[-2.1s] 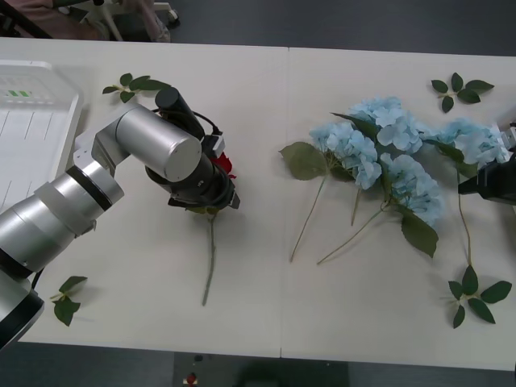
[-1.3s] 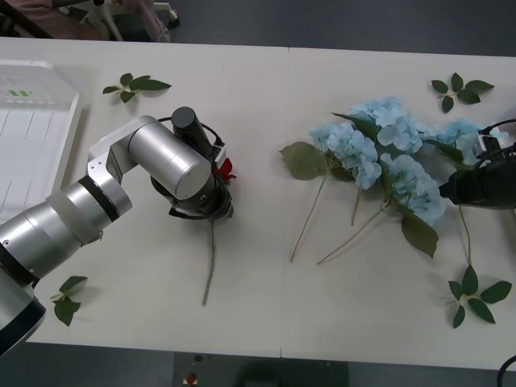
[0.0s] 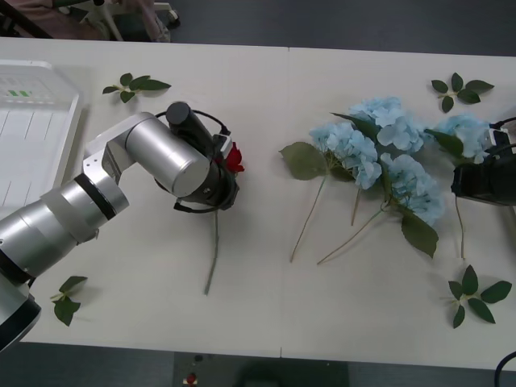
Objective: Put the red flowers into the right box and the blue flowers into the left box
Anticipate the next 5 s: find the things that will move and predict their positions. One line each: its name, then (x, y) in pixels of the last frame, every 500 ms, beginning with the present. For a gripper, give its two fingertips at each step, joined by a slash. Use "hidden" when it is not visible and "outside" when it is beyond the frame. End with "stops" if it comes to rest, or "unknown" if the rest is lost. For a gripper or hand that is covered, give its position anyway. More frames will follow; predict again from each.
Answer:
red rose: (220, 208) (257, 121) (335, 56) (408, 26) (423, 20) (423, 20) (423, 22) (423, 24) (421, 24) hidden hidden
robot's left gripper: (221, 195)/(220, 195) (258, 111)/(257, 111) (338, 52)/(338, 52) outside outside outside outside outside outside outside (340, 99)/(294, 79)
robot's right gripper: (456, 188)/(460, 189) (436, 179)/(473, 187) (449, 158)/(479, 167) (461, 152)/(462, 157) (491, 121)/(464, 132) (444, 90)/(424, 106) (421, 73)/(412, 82) (413, 79)/(413, 79) (413, 79)/(413, 79) (466, 97)/(466, 97) outside

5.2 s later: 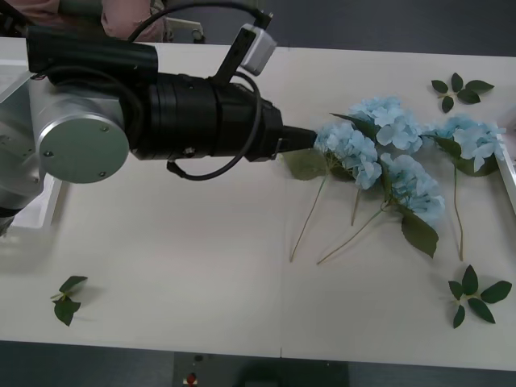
blue hydrangea: (463, 170) (463, 170) (463, 170) (463, 170) (463, 170) (463, 170) (463, 170) (463, 170) (449, 169) (466, 110) (425, 70)
robot's left gripper: (307, 139)/(270, 111) (256, 156)/(228, 116) (268, 159)/(239, 118) stops
robot's right gripper: outside outside outside outside (460, 185)/(501, 191) (435, 186)/(475, 191) (430, 188)/(471, 191) (441, 190)/(459, 191) (440, 192)/(440, 193) (460, 142)/(460, 142) (428, 74)/(428, 74)

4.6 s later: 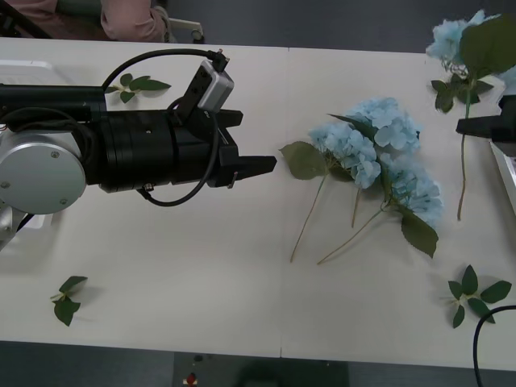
blue hydrangea: (471, 95) (414, 64) (357, 33) (324, 14) (325, 13) (324, 12) (269, 8) (130, 16) (5, 47) (2, 90) (5, 129)
robot's left gripper: (271, 160)/(242, 120) (271, 162)/(242, 122) (289, 160)/(262, 143) (347, 96)/(314, 97) (329, 96)/(320, 95) (319, 96)/(318, 96) (300, 100)/(300, 100) (93, 61)/(93, 61) outside outside outside
robot's right gripper: (460, 125)/(460, 125) (415, 66)/(415, 67) (347, 7)/(347, 7) (317, 2)/(317, 2) (318, 1)/(318, 1) outside/(314, 9) outside/(310, 18) (353, 51)/(352, 74) (369, 117)/(391, 153) (360, 164)/(395, 198) (380, 198)/(415, 233)

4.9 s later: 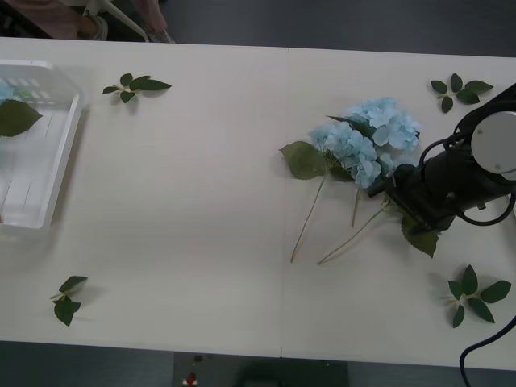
blue hydrangea: (395, 206) (395, 206) (395, 206) (395, 206) (396, 206) (397, 208) (397, 208) (397, 208) (397, 208) (397, 208) (397, 192)
robot's left gripper: outside outside (27, 99)/outside (156, 128)/(122, 117) (217, 160)/(184, 132) (234, 194)/(204, 153) stops
robot's right gripper: (372, 194)/(407, 229) (376, 209)/(411, 241) (359, 216)/(394, 246) (353, 218)/(377, 239) (366, 228)/(366, 228) (384, 218)/(384, 218) (377, 203)/(398, 220) (357, 209)/(389, 233) (355, 214)/(386, 237) (364, 224)/(368, 227) (375, 218)/(375, 218)

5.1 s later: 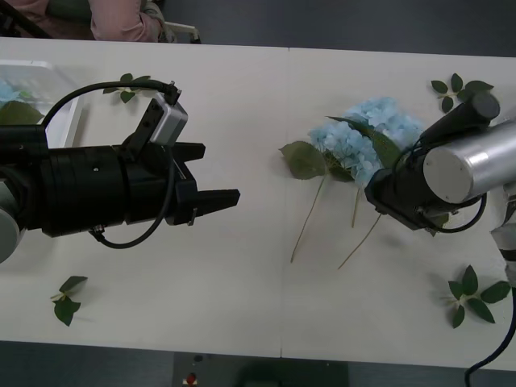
blue hydrangea: (397, 189) (408, 125) (347, 53) (310, 28) (306, 26) (306, 26) (306, 25) (306, 22) (276, 16) (201, 4) hidden
robot's left gripper: (234, 194)/(204, 153) (234, 194)/(204, 153) (234, 194)/(204, 153) (234, 201)/(206, 166) (226, 160)/(212, 144) (277, 116)/(258, 113) (307, 110)/(287, 108) (298, 109)/(298, 109) (297, 108)/(297, 108) (206, 65)/(206, 65) outside
robot's right gripper: (379, 210)/(379, 210) (391, 158)/(392, 158) (325, 79)/(325, 79) (288, 35)/(288, 35) (288, 35)/(288, 35) (288, 35)/(288, 35) (288, 35)/(288, 35) (288, 35)/(288, 35) (290, 26)/(286, 42) (291, 22)/(285, 45) (293, 52)/(298, 66)

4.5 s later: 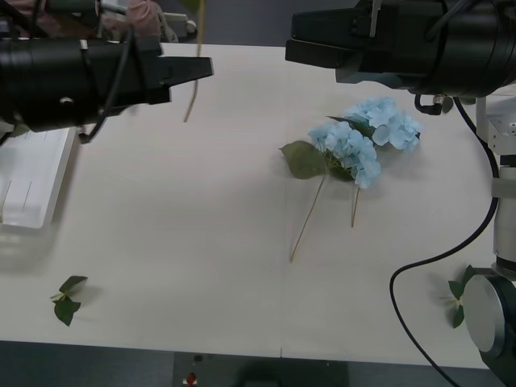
blue hydrangea: (201, 4) hidden hidden hidden hidden (3, 153) (3, 153) hidden hidden hidden hidden
blue hydrangea: (375, 150) (375, 150) (375, 150) (375, 150) (375, 150) (375, 150) (375, 150) (373, 150) (374, 151) (377, 150) (381, 138)
blue hydrangea: (330, 177) (330, 177) (330, 177) (330, 177) (330, 177) (330, 177) (328, 177) (321, 178) (315, 178) stops
robot's left gripper: (206, 65)/(206, 65) outside outside outside outside outside (119, 119)/(91, 112) (193, 172)/(165, 138) (224, 208)/(199, 164) stops
robot's right gripper: (291, 22)/(285, 45) (293, 52)/(298, 66) (377, 143)/(406, 157) (427, 149)/(470, 170) (407, 152)/(450, 168) (384, 152)/(424, 167) (371, 158)/(410, 172) (361, 155)/(399, 170) (356, 160)/(393, 173) (374, 168)/(378, 169) (375, 157)/(375, 157)

